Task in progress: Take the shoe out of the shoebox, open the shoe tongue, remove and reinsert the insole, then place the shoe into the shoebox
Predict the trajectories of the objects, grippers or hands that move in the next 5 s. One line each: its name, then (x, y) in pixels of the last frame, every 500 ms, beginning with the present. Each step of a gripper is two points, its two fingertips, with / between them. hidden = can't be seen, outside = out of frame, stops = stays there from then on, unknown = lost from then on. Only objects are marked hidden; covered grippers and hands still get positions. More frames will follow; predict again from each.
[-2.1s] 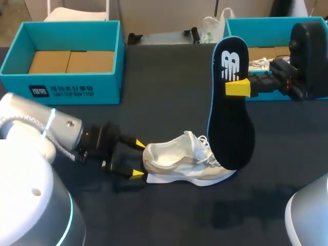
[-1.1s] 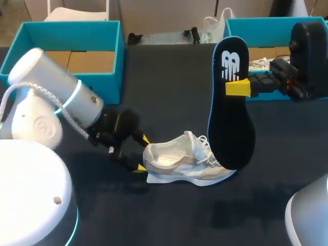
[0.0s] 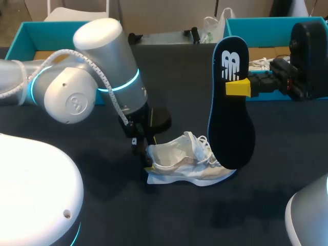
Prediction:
white and beige sneaker: (188, 162) (188, 162) (188, 162) (188, 162) (188, 162) (188, 162) (185, 160) (181, 155) (176, 154) (163, 162) (161, 172)
robot's left gripper: (152, 147)/(151, 169) (149, 142)/(149, 165) (151, 140)/(152, 163) (164, 130)/(166, 154) (174, 137)/(177, 157) (174, 146)/(176, 158) (177, 151)/(177, 153) (177, 141)/(177, 142) (174, 131)/(173, 132) (172, 141)/(171, 141) (171, 153)/(170, 154)

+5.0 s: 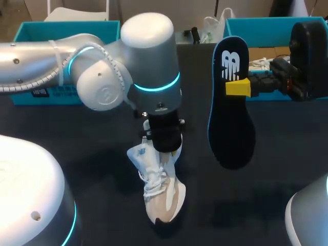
white and beige sneaker: (161, 172) (168, 178) (174, 179) stops
black and blue insole: (231, 105) (231, 105) (231, 105) (231, 105) (231, 105) (231, 105) (231, 105) (236, 90) (233, 68) (223, 72) (215, 72)
robot's left gripper: (171, 153)/(170, 154) (177, 162)/(176, 162) (185, 164)/(184, 164) (200, 154)/(180, 157) (203, 118)/(175, 129) (191, 110)/(166, 123) (188, 91)/(168, 108) (178, 76)/(167, 95) (170, 71)/(169, 91) stops
robot's right gripper: (225, 89)/(225, 89) (225, 89)/(225, 89) (225, 89)/(225, 89) (225, 89)/(225, 89) (225, 89)/(225, 89) (225, 89)/(225, 89) (225, 89)/(225, 89) (233, 69)/(232, 69) (230, 47)/(230, 47) (216, 49)/(216, 50) (210, 50)/(210, 51)

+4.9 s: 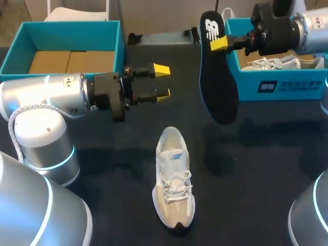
black and blue insole: (217, 70) (207, 78) (200, 80) (200, 79) (199, 77) (199, 76) (200, 77) (195, 81) (175, 83) (163, 74) (161, 68)
robot's left gripper: (169, 73)/(169, 92) (169, 73)/(169, 92) (170, 72)/(170, 92) (181, 69)/(180, 91) (194, 69)/(192, 85) (196, 73)/(195, 80) (199, 76)/(198, 77) (195, 78)/(195, 79) (171, 79)/(171, 81) (163, 77)/(164, 79) (160, 71)/(159, 73)
robot's right gripper: (211, 48)/(210, 49) (200, 56)/(200, 57) (192, 59)/(192, 60) (190, 59)/(191, 59) (190, 59)/(190, 59) (190, 59)/(190, 59) (190, 59)/(190, 59) (193, 53)/(194, 63) (208, 50)/(210, 74) stops

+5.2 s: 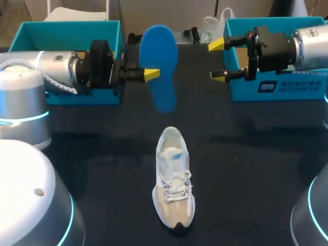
black and blue insole: (160, 67) (158, 72) (161, 81) (166, 90) (169, 94) stops
robot's left gripper: (159, 71)/(159, 72) (157, 73)/(157, 73) (161, 76)/(161, 76) (164, 82)/(164, 81) (168, 85)/(168, 83) stops
robot's right gripper: (209, 50)/(210, 74) (208, 50)/(210, 74) (206, 56)/(211, 77) (203, 58)/(213, 75) (195, 56)/(214, 70) (179, 51)/(207, 61) (159, 59)/(192, 62) (146, 65)/(181, 63) (153, 58)/(187, 58) (170, 61)/(202, 69) (173, 63)/(197, 80)

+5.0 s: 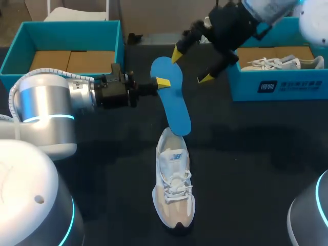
black and blue insole: (171, 95) (171, 95) (165, 90) (150, 77) (144, 65) (136, 64) (135, 69) (138, 74) (144, 73) (151, 71) (158, 69)
robot's left gripper: (169, 85)/(169, 84) (169, 85)/(169, 84) (165, 82)/(165, 81) (150, 75)/(150, 75) (146, 72)/(146, 72) (134, 70)/(134, 72) (137, 72)/(137, 74) (137, 74)/(137, 76) (143, 71)/(143, 73) (149, 71)/(149, 73) (158, 66)/(158, 67)
robot's right gripper: (173, 63)/(197, 80) (178, 64)/(194, 86) (182, 65)/(193, 88) (184, 66)/(194, 88) (184, 65)/(193, 88) (184, 65)/(193, 88) (187, 63)/(194, 86) (189, 65)/(193, 89) (189, 65)/(193, 89) (190, 63)/(193, 87) (177, 69)/(180, 92)

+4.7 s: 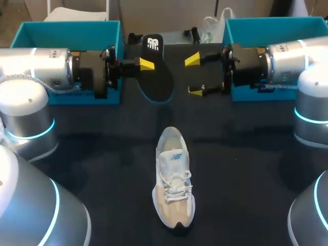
black and blue insole: (155, 70) (159, 68) (165, 71) (168, 71) (169, 70) (172, 71) (175, 72) (178, 73) (179, 76) (179, 78) (181, 81)
robot's left gripper: (153, 69)/(153, 70) (158, 66)/(158, 68) (163, 69)/(163, 70) (167, 69)/(167, 70) (168, 68)/(168, 70) (169, 68)/(169, 70) (164, 67)/(161, 80) (153, 67)/(143, 91) (146, 73)/(136, 102) (146, 72)/(135, 102) (142, 98)/(133, 127)
robot's right gripper: (186, 65)/(189, 89) (177, 69)/(180, 92) (172, 68)/(176, 90) (170, 75)/(172, 85) (169, 76)/(171, 83) (171, 79)/(171, 81) (175, 81)/(175, 81) (180, 82)/(180, 83) (179, 85)/(180, 86) (180, 88)/(180, 89) (181, 93)/(181, 93)

